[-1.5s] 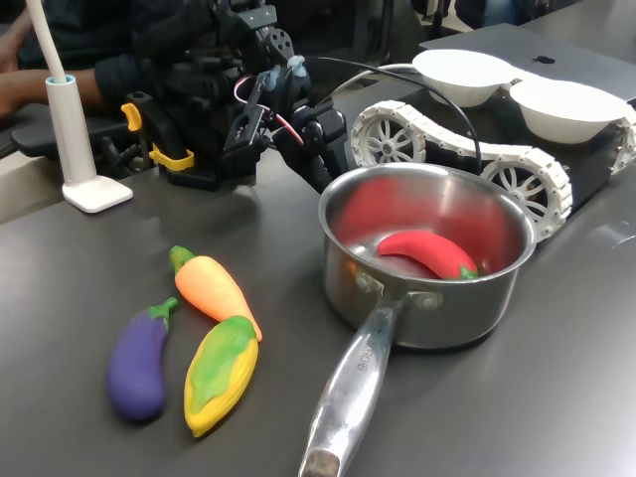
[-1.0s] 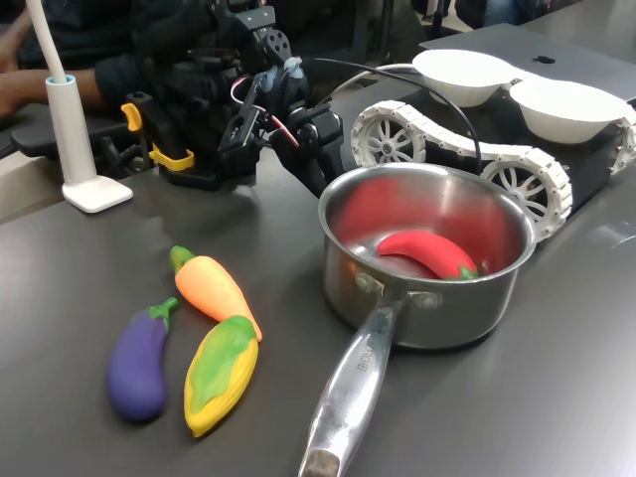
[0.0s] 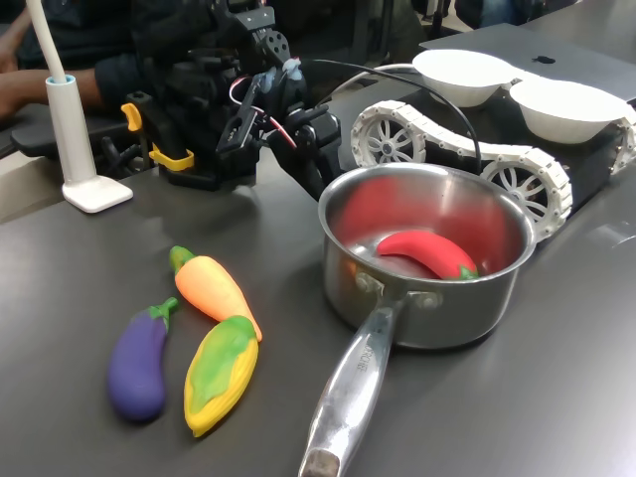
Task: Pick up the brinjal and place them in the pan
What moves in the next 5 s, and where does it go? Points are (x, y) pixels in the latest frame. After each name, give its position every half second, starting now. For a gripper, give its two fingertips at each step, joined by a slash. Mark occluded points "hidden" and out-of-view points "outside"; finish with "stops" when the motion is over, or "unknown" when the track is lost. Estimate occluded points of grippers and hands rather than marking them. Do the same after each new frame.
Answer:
black robot gripper: (327, 206)/(333, 203) (319, 193)/(324, 190) (311, 181)/(316, 178) (296, 116)/(302, 115) (284, 88)/(291, 86) (225, 82)/(233, 81) (170, 133)/(184, 130) (116, 184)/(135, 179) (106, 212)/(138, 205) (98, 251)/(152, 246) (98, 277)/(160, 273)

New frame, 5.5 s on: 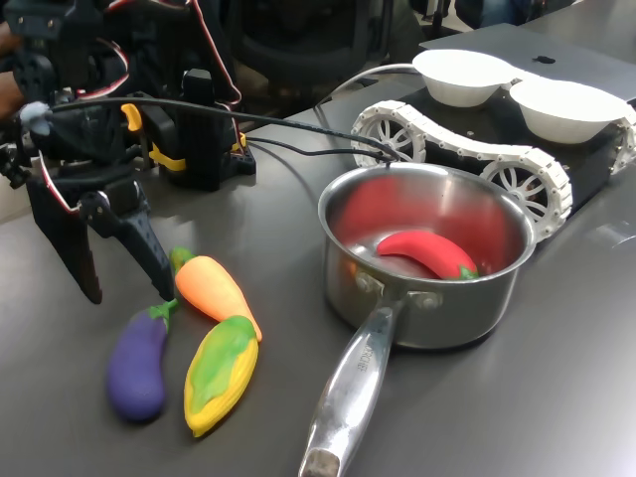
purple toy brinjal: (139, 363) (139, 363) (140, 363) (141, 363) (135, 366) (115, 373) (95, 379) (112, 349) (162, 271) (185, 178) (240, 116)
black robot gripper: (97, 303)/(169, 300) (105, 326)/(179, 323) (112, 345)/(187, 343) (117, 350)/(186, 354) (109, 359)/(164, 364) (101, 362)/(139, 373) (93, 365)/(114, 382) (118, 336)/(131, 358) (170, 264)/(183, 285) (197, 177)/(209, 193) (248, 116)/(261, 126)

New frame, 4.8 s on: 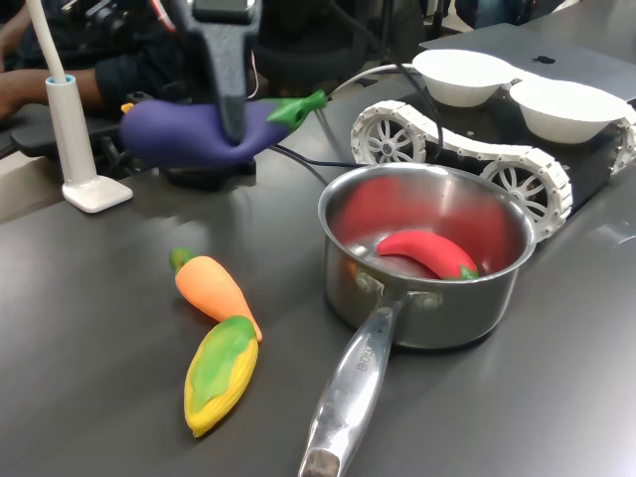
purple toy brinjal: (213, 131) (281, 92) (359, 66) (407, 103) (410, 140) (412, 172) (419, 181) (431, 204) (398, 240) stops
black robot gripper: (223, 132)/(235, 144) (285, 91)/(301, 99) (359, 69)/(378, 72) (399, 109)/(423, 111) (401, 145)/(424, 148) (402, 174)/(425, 178) (405, 182)/(431, 181) (418, 184)/(456, 152) (423, 155)/(468, 90) (420, 129)/(447, 84) (407, 124)/(415, 113)

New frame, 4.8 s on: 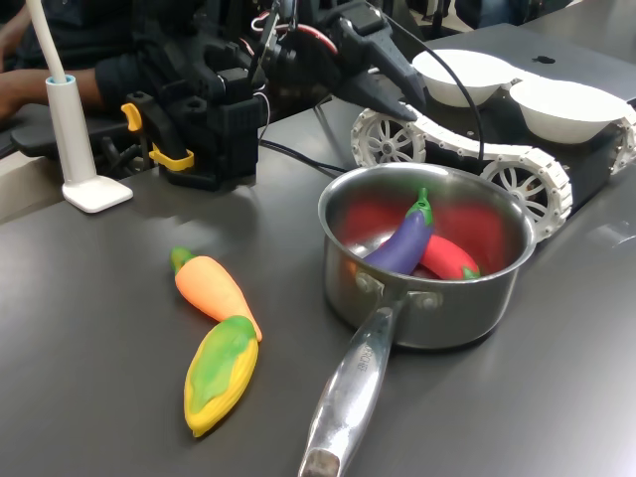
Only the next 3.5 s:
black robot gripper: (415, 119)/(423, 107) (395, 131)/(402, 121) (374, 142)/(380, 135) (354, 153)/(359, 149) (336, 188)/(342, 184) (325, 205)/(331, 202) stops

